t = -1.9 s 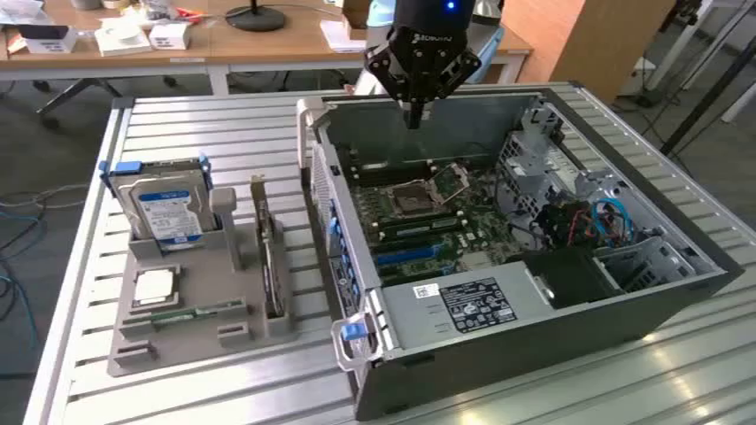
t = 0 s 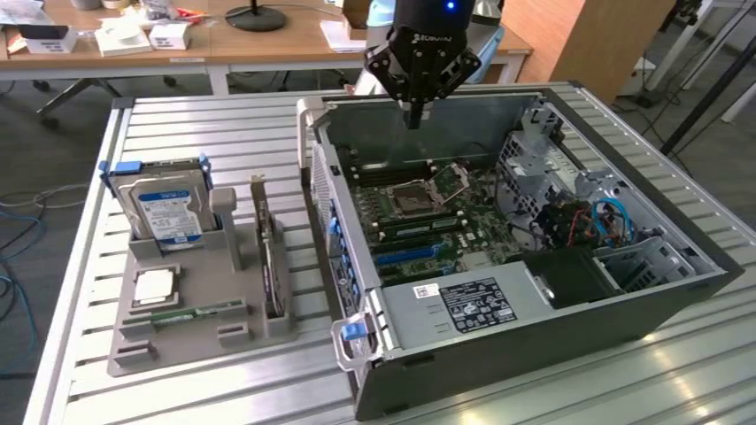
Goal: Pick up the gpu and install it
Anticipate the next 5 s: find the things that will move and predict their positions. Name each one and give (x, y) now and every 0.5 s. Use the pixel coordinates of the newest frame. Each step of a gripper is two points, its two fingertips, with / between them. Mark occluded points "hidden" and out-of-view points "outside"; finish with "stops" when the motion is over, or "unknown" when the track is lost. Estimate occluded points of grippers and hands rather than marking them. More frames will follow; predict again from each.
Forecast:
gripper: (410, 127)/(410, 127) (406, 127)/(406, 127) (399, 128)/(399, 128) (392, 128)/(392, 128) (385, 129)/(385, 129) (376, 130)/(376, 130) (366, 131)/(366, 131) (357, 132)/(357, 132) (346, 133)/(346, 133) (334, 134)/(334, 134) (319, 135)/(319, 135)

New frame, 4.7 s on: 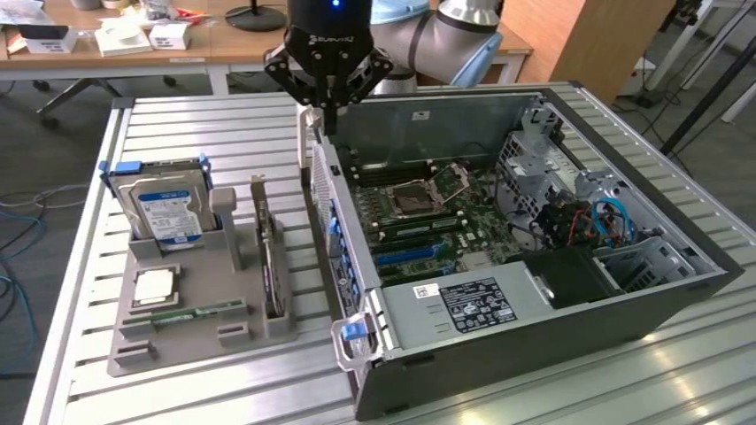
gripper: (328, 134)/(328, 134) (312, 136)/(312, 136) (295, 137)/(295, 138) (283, 139)/(282, 139) (275, 140)/(274, 140) (267, 140)/(267, 140) (266, 141)/(266, 141) (267, 142)/(266, 142) (267, 147)/(267, 147) (268, 154)/(268, 154) (268, 159)/(268, 159)

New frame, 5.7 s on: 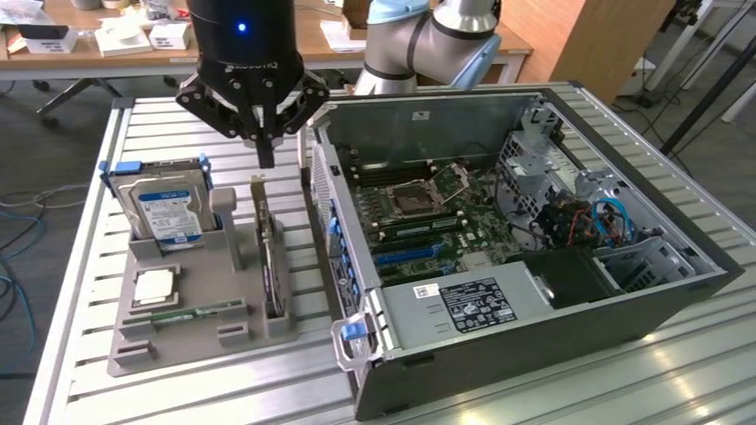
gripper: (268, 167)/(268, 167) (267, 172)/(267, 172) (266, 175)/(266, 175) (266, 175)/(266, 175) (266, 175)/(266, 175) (266, 175)/(266, 175) (270, 174)/(262, 175) (280, 173)/(252, 175) (285, 172)/(247, 175) (285, 176)/(247, 179) (285, 182)/(248, 186)

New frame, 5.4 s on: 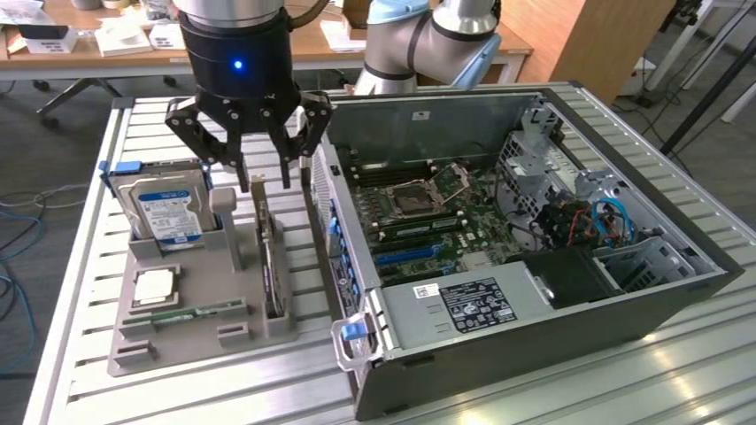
gripper: (286, 187)/(249, 191) (286, 193)/(250, 197) (287, 198)/(251, 202) (287, 202)/(252, 205) (287, 204)/(252, 208) (287, 206)/(253, 210) (288, 209)/(253, 213) (288, 212)/(254, 215) (288, 215)/(254, 219) (288, 219)/(255, 223) (288, 223)/(255, 226)

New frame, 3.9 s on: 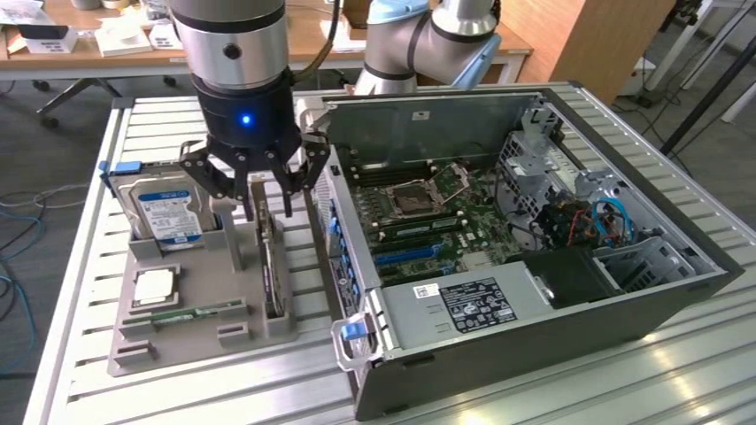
gripper: (288, 214)/(254, 218) (288, 218)/(254, 222) (288, 222)/(255, 226) (288, 226)/(255, 229) (288, 230)/(256, 234) (288, 235)/(256, 239) (288, 238)/(257, 242) (288, 240)/(257, 244) (287, 241)/(256, 245) (283, 243)/(251, 247) (282, 244)/(251, 248)

